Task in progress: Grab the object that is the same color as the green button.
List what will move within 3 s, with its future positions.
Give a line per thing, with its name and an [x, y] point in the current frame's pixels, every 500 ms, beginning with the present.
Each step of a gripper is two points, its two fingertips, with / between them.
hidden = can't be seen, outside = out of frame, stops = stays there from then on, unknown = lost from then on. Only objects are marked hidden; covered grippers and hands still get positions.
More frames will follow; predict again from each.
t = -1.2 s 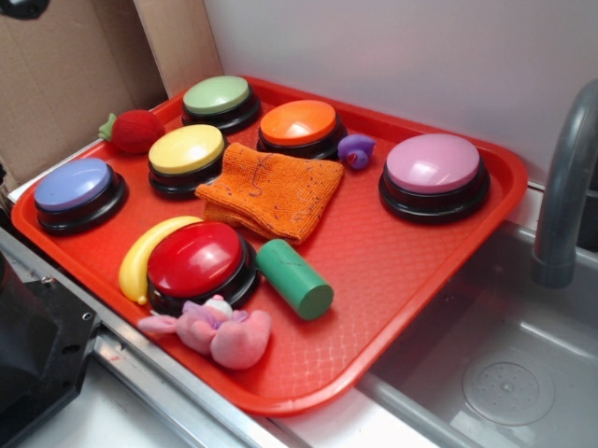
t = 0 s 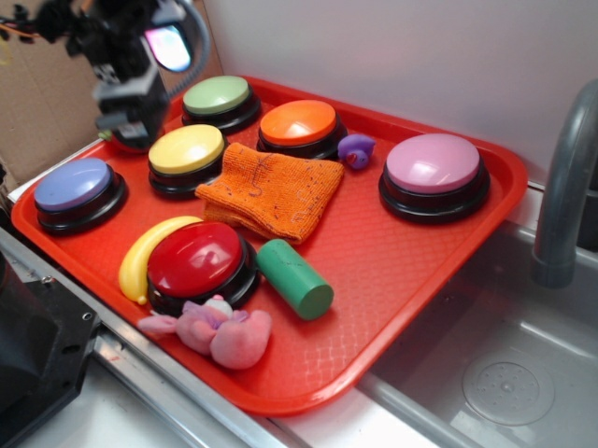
green cylinder: [294, 279] [294, 279] [294, 279] [297, 279] [303, 276] [305, 266] [292, 250]
robot's right gripper: [181, 48]/[160, 106] [279, 119]/[219, 172] [333, 197]/[262, 244] [346, 254]/[272, 295] [362, 258]/[297, 306] [355, 262]/[307, 301] [328, 207]/[301, 249]

